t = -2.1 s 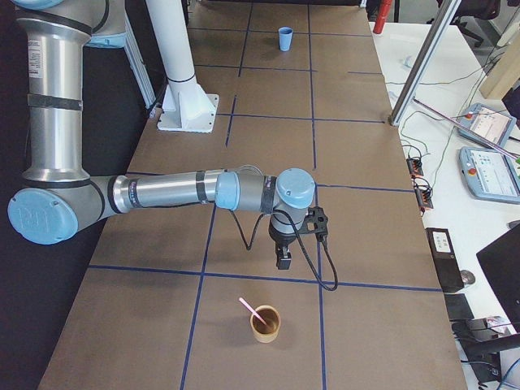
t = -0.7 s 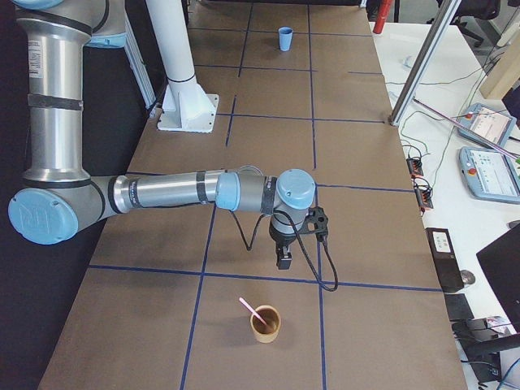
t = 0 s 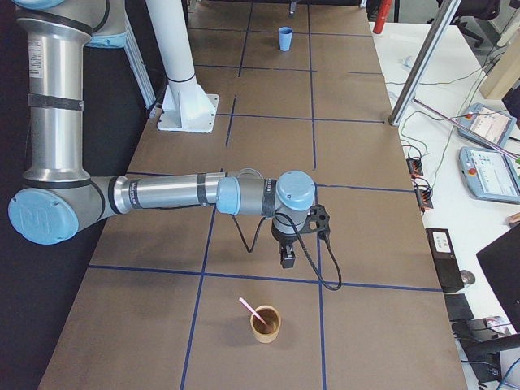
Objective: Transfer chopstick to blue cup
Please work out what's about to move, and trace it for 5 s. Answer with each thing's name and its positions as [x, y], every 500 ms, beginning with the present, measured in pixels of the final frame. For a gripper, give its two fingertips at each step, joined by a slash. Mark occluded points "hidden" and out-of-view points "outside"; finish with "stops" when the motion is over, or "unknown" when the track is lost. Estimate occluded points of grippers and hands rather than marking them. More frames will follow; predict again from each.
blue cup: [285, 39] [285, 39] [285, 39] [285, 43] [284, 65] [283, 85] [282, 102] [281, 106] stops
robot's left gripper: [292, 20]/[293, 26] [289, 29]/[290, 36] [287, 35]/[287, 41] [291, 41]/[291, 43] [293, 53]/[293, 53] [280, 88]/[281, 88] [282, 102]/[282, 103] [281, 104]/[282, 105] [280, 105]/[281, 106] [278, 93]/[282, 99] [279, 76]/[284, 82]
robot's right gripper: [279, 234]/[284, 262] [278, 233]/[282, 261] [277, 234]/[281, 262] [277, 234]/[280, 262] [278, 232]/[282, 260] [281, 230]/[286, 258] [281, 230]/[286, 258] [280, 231]/[285, 259] [280, 231]/[285, 259] [282, 230]/[288, 258] [285, 249]/[286, 280]

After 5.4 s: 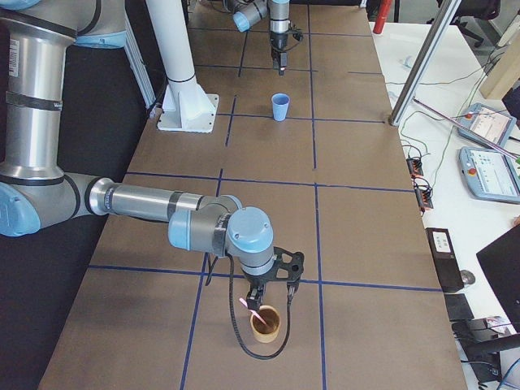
pink chopstick: [256, 314] [256, 314] [256, 314] [256, 314] [256, 310] [257, 304] [259, 298] [261, 292] [272, 254] [289, 198] [303, 144]
robot's right gripper: [267, 271]/[259, 303] [259, 280]/[246, 309] [254, 287]/[241, 314] [254, 291]/[245, 309] [251, 298]/[249, 301] [251, 294]/[250, 297] [247, 291]/[245, 293] [243, 276]/[242, 279] [249, 252]/[247, 255] [283, 195]/[282, 198] [293, 128]/[293, 130]

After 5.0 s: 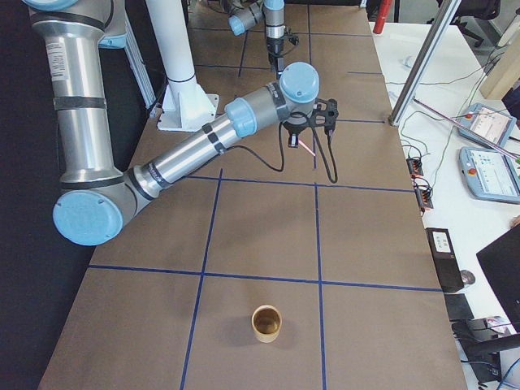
pink chopstick: [304, 145] [295, 122] [286, 98] [281, 87] [280, 93] [279, 99] [279, 103] stops
robot's left gripper: [277, 79]/[282, 85] [279, 77]/[284, 82] [282, 72]/[288, 77] [282, 71]/[287, 75] [281, 71]/[287, 75] [281, 70]/[287, 74] [281, 70]/[287, 73] [282, 66]/[287, 71] [289, 50]/[289, 56] [294, 25]/[290, 32] [294, 4]/[288, 11]
robot's right gripper: [294, 132]/[293, 135] [277, 84]/[277, 86] [275, 71]/[274, 73] [286, 69]/[285, 70] [284, 77]/[283, 78] [282, 86]/[282, 88] [293, 79]/[289, 92] [318, 98]/[310, 118] [316, 158]/[315, 180] [298, 224]/[303, 249] [283, 259]/[290, 287]

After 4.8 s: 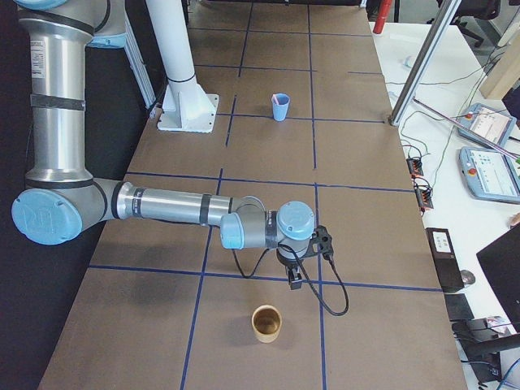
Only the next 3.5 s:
robot's left gripper: [295, 10]/[289, 16] [293, 2]/[288, 7] stops
robot's right gripper: [286, 252]/[293, 280] [282, 261]/[289, 290] [280, 250]/[285, 279] [279, 240]/[283, 268] [277, 231]/[280, 259] [274, 234]/[276, 262] stops

